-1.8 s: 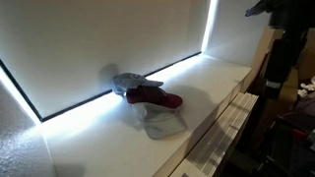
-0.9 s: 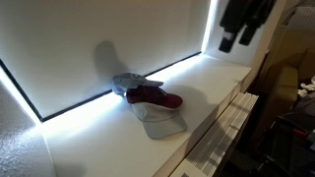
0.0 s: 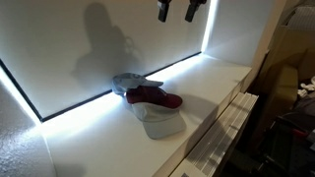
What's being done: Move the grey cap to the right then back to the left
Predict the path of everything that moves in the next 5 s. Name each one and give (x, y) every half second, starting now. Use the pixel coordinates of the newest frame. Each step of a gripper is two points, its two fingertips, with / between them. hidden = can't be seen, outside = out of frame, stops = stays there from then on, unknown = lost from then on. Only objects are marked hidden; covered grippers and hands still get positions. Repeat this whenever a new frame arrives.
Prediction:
gripper: (186, 19)/(163, 19) (182, 56)/(162, 63) (176, 59)/(156, 67) (156, 67)/(139, 76) (153, 72)/(135, 81) (144, 65)/(126, 73) (144, 71)/(128, 81) (153, 84)/(139, 96) (150, 71)/(133, 81) (149, 69)/(132, 78) (137, 75)/(119, 85)

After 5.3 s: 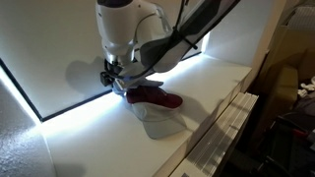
grey baseball cap: (134, 84) (134, 84) (134, 85) (144, 73) (153, 60) (176, 59) (199, 59) (220, 57) (205, 45) (202, 46) (197, 53)
gripper: (128, 76)/(111, 86) (129, 77)/(113, 86) (132, 82)/(125, 86) (128, 76)/(127, 77) (152, 47)/(151, 48) (197, 48)/(196, 48) (225, 60)/(223, 59) (225, 42)/(224, 42) (209, 31)/(207, 30) (191, 32)/(190, 32) (202, 37)/(198, 37)

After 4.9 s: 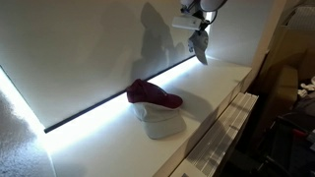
grey baseball cap: (199, 46) (192, 71) stops
gripper: (199, 34)/(197, 34) (202, 47)/(192, 47) (200, 48)/(188, 47) (202, 51)/(188, 50) (205, 55)/(191, 53) (201, 59)/(188, 60) (202, 61)/(189, 62) (207, 58)/(193, 58) (208, 59)/(195, 58) (205, 58)/(192, 56) (205, 59)/(192, 57)

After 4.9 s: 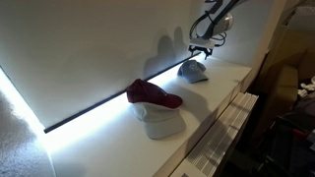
grey baseball cap: (192, 71) (192, 71) (192, 71) (192, 72) (193, 70) (196, 55) (197, 45) (189, 46) (171, 61) (157, 64) (148, 63)
gripper: (205, 59)/(192, 56) (198, 60)/(185, 59) (200, 63)/(187, 63) (199, 66)/(188, 66) (197, 66)/(192, 66) (196, 48)/(195, 48) (201, 28)/(200, 28) (184, 44)/(183, 45) (163, 60)/(162, 61) (155, 49)/(154, 50) (140, 50)/(139, 51)

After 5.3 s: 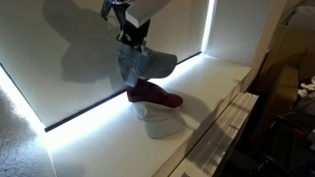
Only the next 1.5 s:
grey baseball cap: (143, 64) (158, 79) (161, 82) (161, 82)
gripper: (140, 50)/(139, 51) (170, 59)/(166, 63) (187, 64)/(176, 70) (187, 49)/(172, 52)

